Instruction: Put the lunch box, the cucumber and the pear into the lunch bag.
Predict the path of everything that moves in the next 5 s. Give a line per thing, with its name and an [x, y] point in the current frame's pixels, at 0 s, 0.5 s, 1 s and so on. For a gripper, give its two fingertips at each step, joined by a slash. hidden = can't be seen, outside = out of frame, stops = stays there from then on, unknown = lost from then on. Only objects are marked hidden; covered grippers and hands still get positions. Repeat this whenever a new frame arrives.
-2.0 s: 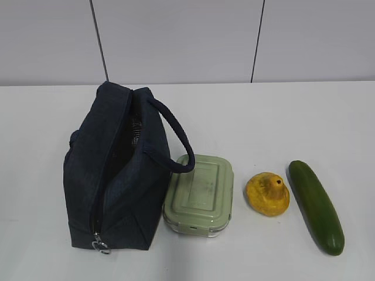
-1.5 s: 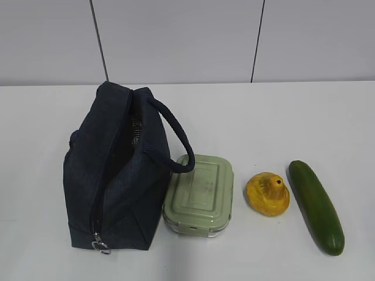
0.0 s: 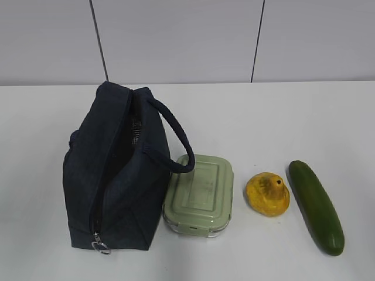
dark blue lunch bag: [117, 171] [117, 171] [117, 171] [117, 171] [117, 171] [117, 171] [117, 171] [117, 171] [115, 169] [119, 167] [122, 165]
green cucumber: [317, 207] [317, 207] [317, 207] [317, 207] [317, 207] [316, 207] [316, 202] [313, 175] [262, 97] [138, 69] [127, 120]
robot's left gripper: outside [48, 107]/[60, 108] [47, 101]/[65, 98] [49, 95]/[67, 92] [50, 96]/[68, 93] [51, 93]/[68, 90] [57, 100]/[74, 97] [77, 125]/[94, 124] [84, 142]/[85, 142] [94, 137]/[95, 137] [94, 136]/[95, 136]
robot's right gripper: outside [365, 156]/outside [324, 164]/[350, 164] [312, 191]/[338, 192] [302, 196]/[330, 197] [298, 203]/[326, 204] [302, 206]/[320, 206] [303, 178]/[322, 178] [249, 97]/[265, 99] [121, 68]/[142, 72] [109, 118]/[130, 118]

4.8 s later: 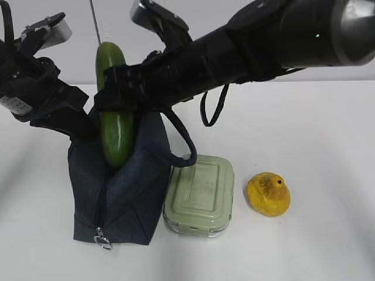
green cucumber: [115, 104] [139, 135] [139, 141] [138, 146] hidden hidden hidden hidden hidden hidden hidden
lunch box with green lid: [199, 195] [203, 197] [206, 199] [209, 200] stops
robot's left gripper: [94, 136]/[95, 136] [95, 135]/[96, 135] [95, 131]/[96, 131] [92, 129]/[93, 129] [87, 130]/[88, 130] [84, 130]/[85, 130] stops
robot's right gripper: [100, 101]/[122, 104] [129, 139]/[148, 135] [146, 153]/[165, 147] [123, 150]/[146, 144] [110, 134]/[138, 128] [163, 75]/[185, 66] [190, 39]/[205, 31] [220, 109]/[236, 98] [248, 148]/[270, 138] [271, 176]/[297, 171] [268, 177]/[292, 174]

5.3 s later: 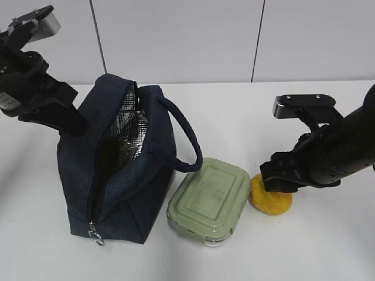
yellow pear: [271, 193] [268, 184] [234, 153] [158, 106] [124, 107] [110, 92] [135, 151] [124, 152] [137, 144] stops
robot's right gripper: [265, 186]/[289, 182] [267, 183]/[277, 181] [263, 120]/[273, 118] [168, 78]/[178, 76] [130, 104]/[140, 101] [116, 75]/[127, 72] [142, 138]/[151, 132] [126, 144]/[152, 130] [167, 112]/[194, 106] [206, 138]/[228, 147] [231, 147]/[249, 158]

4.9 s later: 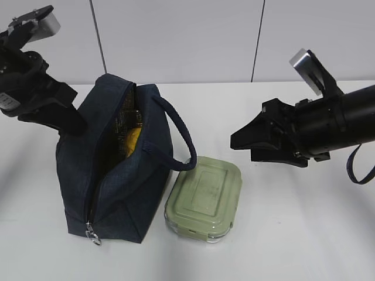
lunch box with green lid: [203, 198] [203, 198] [203, 198] [202, 199] [196, 199] [198, 195] [201, 181] [201, 126] [200, 71] [195, 29] [164, 84]
robot's right gripper: [230, 143]/[248, 153] [230, 175]/[247, 190] [219, 188]/[237, 202] [214, 191]/[232, 206] [209, 194]/[222, 205] [210, 192]/[221, 202] [219, 176]/[230, 185] [242, 126]/[251, 135] [242, 23]/[251, 35] [214, 7]/[222, 21] [157, 78]/[168, 86]

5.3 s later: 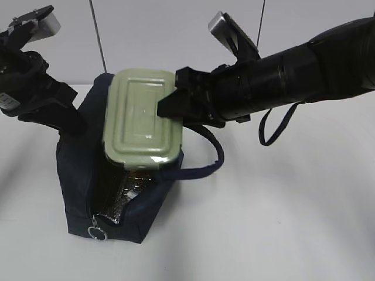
dark blue lunch bag: [117, 162] [126, 160] [129, 159] [127, 159] [125, 160] [120, 161] [120, 161] [132, 160] [148, 161] [156, 156] [157, 153]
yellow pear: hidden hidden hidden hidden hidden [135, 143] [135, 143] [144, 144] [162, 148] [171, 143] [173, 138]
lunch box with green lid: [144, 119] [144, 131] [139, 145] [134, 159] [133, 167] [130, 170] [130, 170] [140, 172] [153, 175] [160, 172] [163, 169]
robot's left gripper: [83, 130]/[84, 130] [92, 126]/[93, 126] [99, 125]/[99, 125] [98, 127]/[99, 127] [98, 126]/[99, 126] [91, 128]/[92, 128] [91, 128]/[92, 128] [92, 127]/[93, 127] [116, 110]/[117, 110] [127, 117]/[128, 117] [132, 127]/[132, 127]
robot's right gripper: [160, 109]/[172, 114] [172, 130]/[185, 134] [139, 134]/[154, 136] [131, 143]/[149, 144] [124, 102]/[154, 100] [153, 115]/[178, 109] [144, 137]/[164, 133] [164, 128]/[165, 128] [183, 135]/[184, 135] [187, 123]/[187, 123] [192, 125]/[193, 125]

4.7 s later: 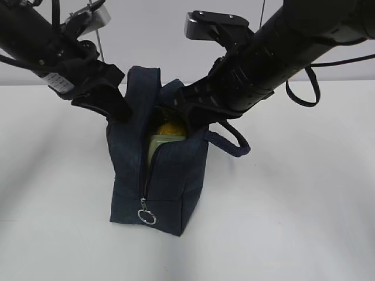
robot's left gripper: [129, 119]/[130, 119] [132, 127]/[132, 127] [131, 121]/[131, 121] [124, 115]/[136, 114] [113, 77]/[127, 76] [103, 54]/[118, 53] [90, 37]/[106, 37] [88, 33]/[104, 33] stops
robot's right gripper: [191, 121]/[191, 121] [192, 126]/[192, 125] [181, 124]/[201, 121] [175, 119]/[209, 110] [195, 112]/[223, 97] [204, 91]/[232, 79] [249, 111]/[278, 97] [257, 167]/[282, 147] [218, 220]/[233, 204] [195, 253]/[207, 233] [170, 243]/[180, 220]

